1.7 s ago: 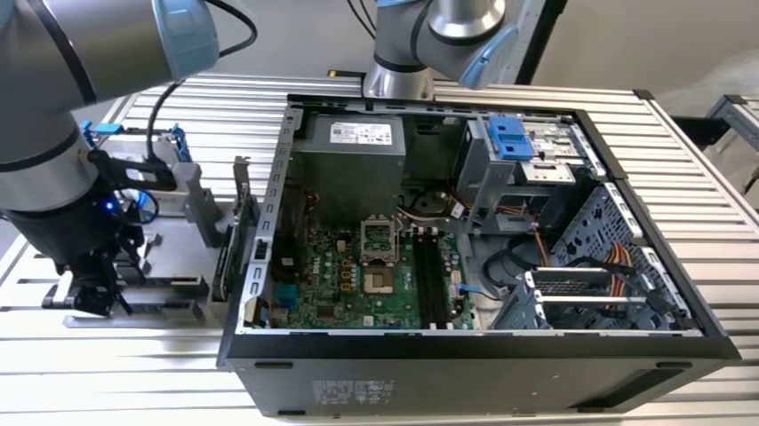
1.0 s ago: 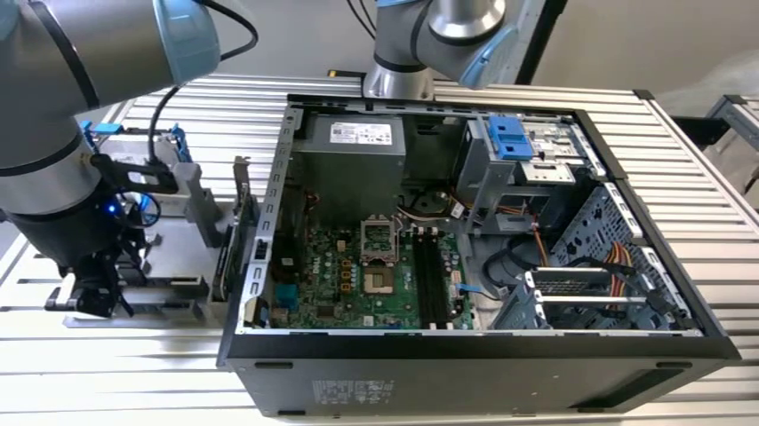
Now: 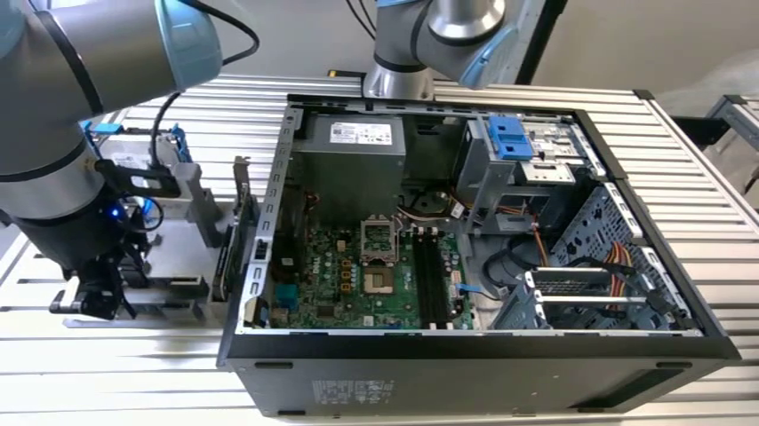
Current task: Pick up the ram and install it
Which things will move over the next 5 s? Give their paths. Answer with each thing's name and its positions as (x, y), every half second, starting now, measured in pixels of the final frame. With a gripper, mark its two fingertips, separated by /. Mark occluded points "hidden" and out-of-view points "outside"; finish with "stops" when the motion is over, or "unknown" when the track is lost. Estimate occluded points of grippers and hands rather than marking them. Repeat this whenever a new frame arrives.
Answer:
gripper: (143, 266)/(113, 330) (144, 267)/(115, 331) (144, 268)/(116, 332) (145, 269)/(117, 333) (146, 270)/(118, 334) (147, 271)/(119, 335) (147, 272)/(120, 335) (147, 272)/(119, 336) (147, 273)/(119, 337) (147, 273)/(119, 337) (137, 309)/(137, 309)

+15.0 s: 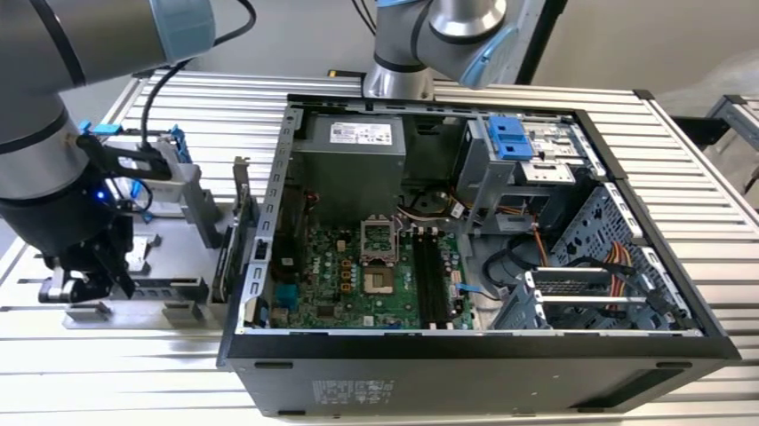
RAM stick: (116, 293) (115, 292) (114, 290) (113, 289) (111, 287) (108, 285) (107, 283) (105, 281) (103, 280) (101, 277) (99, 274)
gripper: (123, 293)/(123, 293) (122, 292)/(122, 292) (121, 291)/(121, 291) (120, 290)/(120, 290) (118, 288)/(118, 288) (116, 285)/(116, 285) (114, 283)/(114, 283) (113, 281)/(113, 281) (111, 279)/(111, 279) stops

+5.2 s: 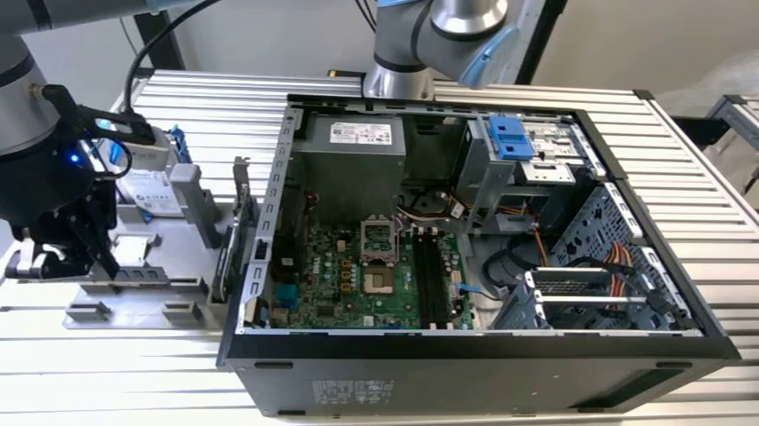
RAM stick: (98, 273) (96, 272) (95, 270) (94, 268) (93, 266) (92, 264) (90, 263) (89, 261) (87, 258) stops
gripper: (107, 274)/(107, 274) (105, 272)/(105, 272) (103, 270)/(103, 270) (102, 268)/(102, 268) (100, 266)/(100, 266) (99, 264)/(99, 264) (97, 262)/(97, 262) (96, 260)/(96, 260) (94, 258)/(94, 258) stops

